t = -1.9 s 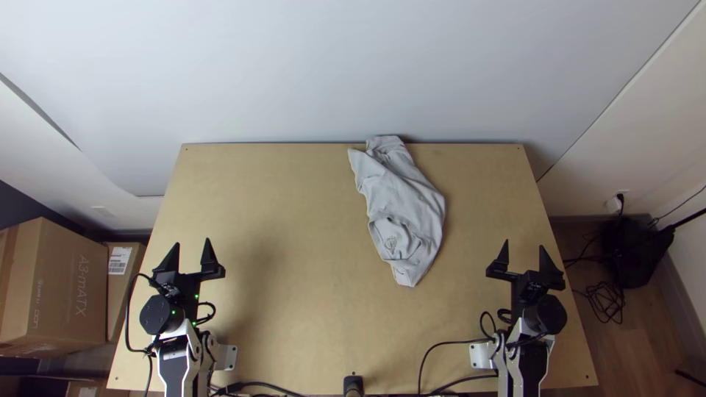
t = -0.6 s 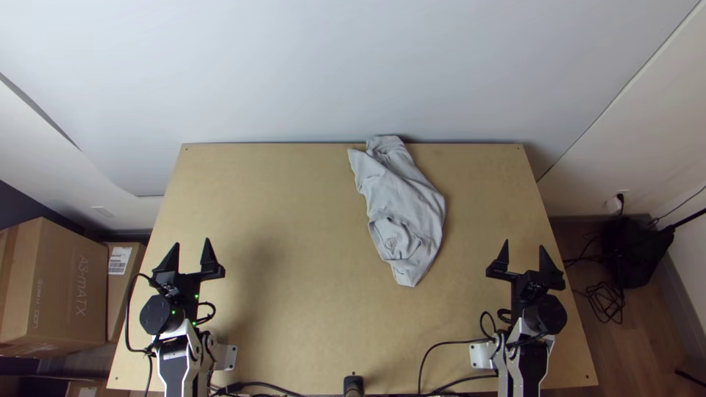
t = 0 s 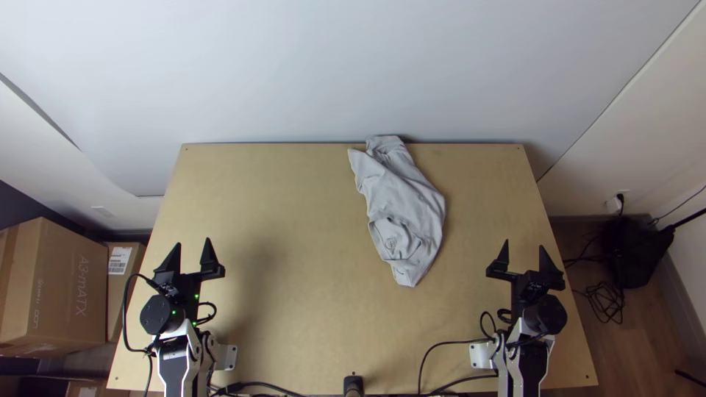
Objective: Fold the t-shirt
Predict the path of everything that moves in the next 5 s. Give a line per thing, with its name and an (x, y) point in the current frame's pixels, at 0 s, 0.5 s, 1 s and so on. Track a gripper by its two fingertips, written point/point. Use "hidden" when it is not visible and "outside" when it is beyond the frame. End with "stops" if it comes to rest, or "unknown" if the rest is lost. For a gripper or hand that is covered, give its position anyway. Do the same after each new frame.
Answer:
robot's left gripper: (182, 242)/(215, 238) (188, 243)/(220, 240) (181, 240)/(215, 237) (176, 226)/(210, 221) (176, 239)/(208, 227) (178, 257)/(209, 243) (173, 259)/(204, 246) (172, 259)/(203, 246) (174, 255)/(206, 244) (197, 241)/(229, 239) (259, 205)/(286, 212)
robot's right gripper: (506, 239)/(543, 245) (513, 237)/(551, 245) (516, 203)/(558, 205) (478, 166)/(518, 161) (413, 160)/(446, 157) (371, 174)/(400, 172) (352, 183)/(379, 180) (359, 183)/(385, 181) (371, 177)/(399, 175) (413, 180)/(447, 182) (458, 229)/(494, 229)

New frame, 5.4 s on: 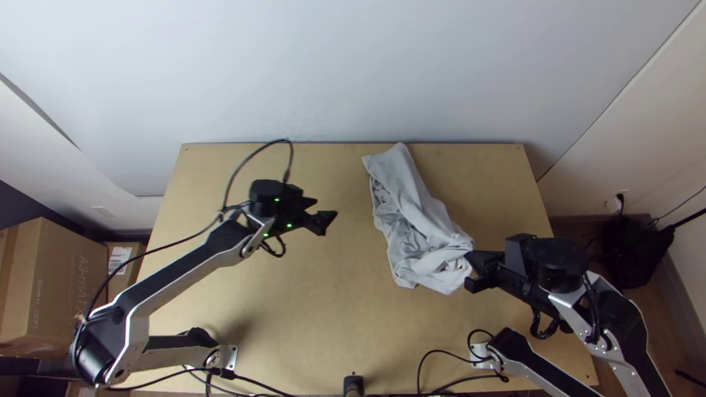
light grey t-shirt: (415, 225) (411, 227) (411, 226) (410, 226) (408, 223) (402, 223) (398, 231) (394, 238) stops
robot's left gripper: (318, 202)/(341, 216) (366, 205)/(383, 234) (396, 212)/(407, 244) (414, 212)/(425, 243) (381, 177)/(399, 206) (310, 173)/(338, 205) (327, 204)/(351, 234) (376, 224)/(396, 250) (334, 212)/(357, 228) (296, 226)/(317, 238) (295, 235)/(315, 249)
robot's right gripper: (447, 256)/(480, 246) (438, 266)/(470, 253) (433, 266)/(463, 253) (431, 265)/(461, 251) (435, 246)/(465, 235) (424, 199)/(455, 186) (433, 204)/(465, 194) (463, 212)/(495, 208) (458, 210)/(490, 208) (454, 208)/(486, 206) (453, 205)/(485, 203)

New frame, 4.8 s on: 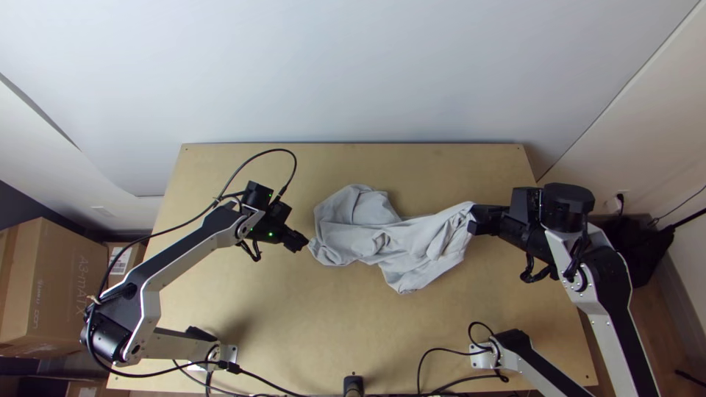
light grey t-shirt: (389, 236) (389, 236) (390, 235) (387, 230) (373, 169) (333, 106) (333, 202) (333, 298) (351, 291) (354, 272) (353, 253)
robot's left gripper: (293, 234)/(313, 247) (303, 239)/(322, 254) (305, 237)/(325, 251) (251, 188)/(278, 190) (187, 129)/(226, 125) (79, 59)/(133, 46) outside (60, 209)/(110, 203) (213, 214)/(244, 212) (233, 187)/(259, 182) (240, 152)/(264, 146)
robot's right gripper: (453, 205)/(485, 203) (453, 205)/(485, 203) (454, 204)/(485, 202) (454, 193)/(486, 196) (459, 98)/(495, 99) (472, 19)/(516, 17) (675, 106)/(703, 77) (536, 154)/(572, 135) (422, 189)/(450, 186) (419, 162)/(443, 165) (412, 128)/(435, 133)

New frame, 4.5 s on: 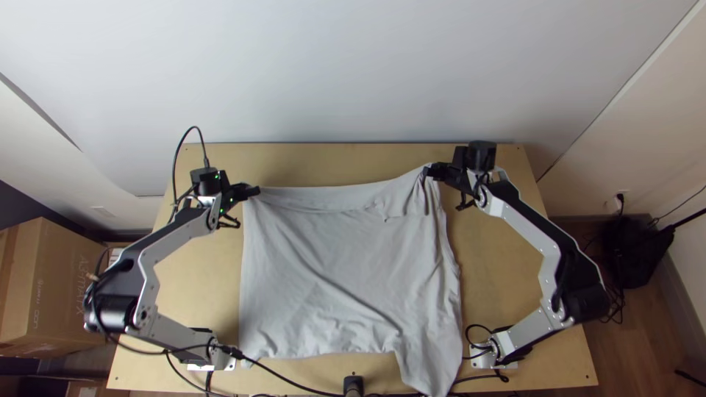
light grey t-shirt: (354, 272) (353, 253) (352, 234) (352, 230) (352, 230) (352, 230) (352, 230) (353, 230) stops
robot's left gripper: (233, 187)/(259, 182) (240, 152)/(264, 146) (233, 135)/(257, 126) (201, 127)/(226, 113) (189, 206)/(219, 195) (185, 230)/(217, 225) (190, 236)/(222, 232) (205, 283)/(237, 289) (230, 291)/(257, 306) (234, 297)/(260, 315) (242, 296)/(265, 315)
robot's right gripper: (419, 162)/(443, 165) (412, 128)/(435, 133) (422, 111)/(443, 121) (491, 114)/(512, 135) (460, 232)/(485, 246) (450, 247)/(475, 260) (444, 259)/(470, 271) (444, 252)/(470, 263) (452, 246)/(479, 258) (457, 241)/(484, 253) (458, 239)/(485, 251)

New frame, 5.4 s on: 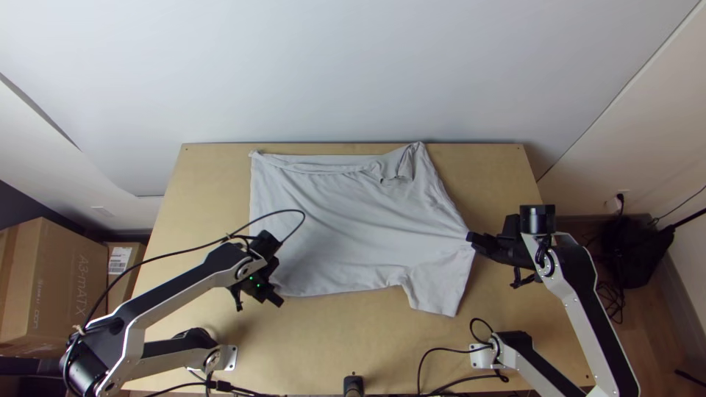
light grey t-shirt: (360, 228) (365, 210) (355, 168) (344, 127) (341, 120) (352, 205) (345, 283) (343, 275) (346, 261) (348, 248) (350, 237)
robot's left gripper: (253, 286)/(277, 304) (235, 231)/(266, 236) (189, 181)/(224, 179) (135, 93)/(177, 85) (27, 53)/(81, 35) outside (96, 197)/(141, 192) (175, 200)/(211, 197) (202, 181)/(231, 176) (216, 167)/(244, 163) (224, 163)/(250, 159)
robot's right gripper: (459, 237)/(487, 249) (474, 220)/(501, 233) (482, 161)/(515, 169) (495, 58)/(535, 63) (561, 6)/(611, 11) outside (527, 145)/(564, 144) (460, 179)/(489, 184) (440, 168)/(465, 176) (435, 152)/(458, 160) (429, 142)/(451, 150)

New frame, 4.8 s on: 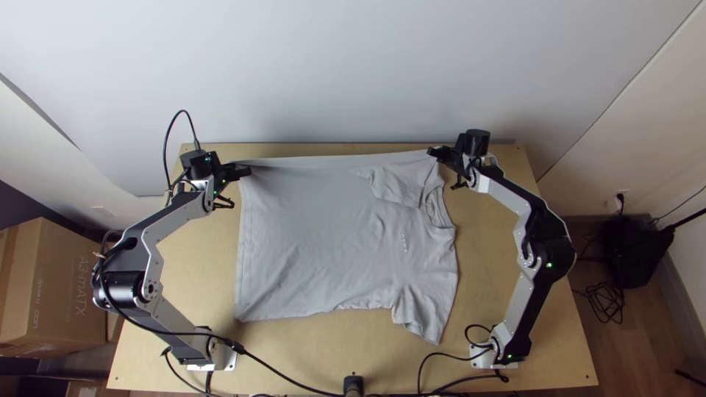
robot's left gripper: (221, 164)/(248, 160) (229, 168)/(254, 163) (228, 179)/(253, 173) (221, 192)/(247, 186) (223, 198)/(249, 192) (226, 203)/(251, 198) (227, 215)/(253, 211) (206, 212)/(235, 207) (193, 211)/(225, 207) (191, 216)/(223, 212) (193, 223)/(225, 220)
robot's right gripper: (430, 144)/(452, 151) (429, 145)/(451, 153) (428, 156)/(451, 164) (425, 168)/(449, 176) (429, 174)/(454, 182) (433, 186)/(457, 194) (433, 197)/(458, 205) (454, 202)/(482, 210) (449, 274)/(477, 286) (439, 298)/(468, 307) (429, 310)/(459, 314)

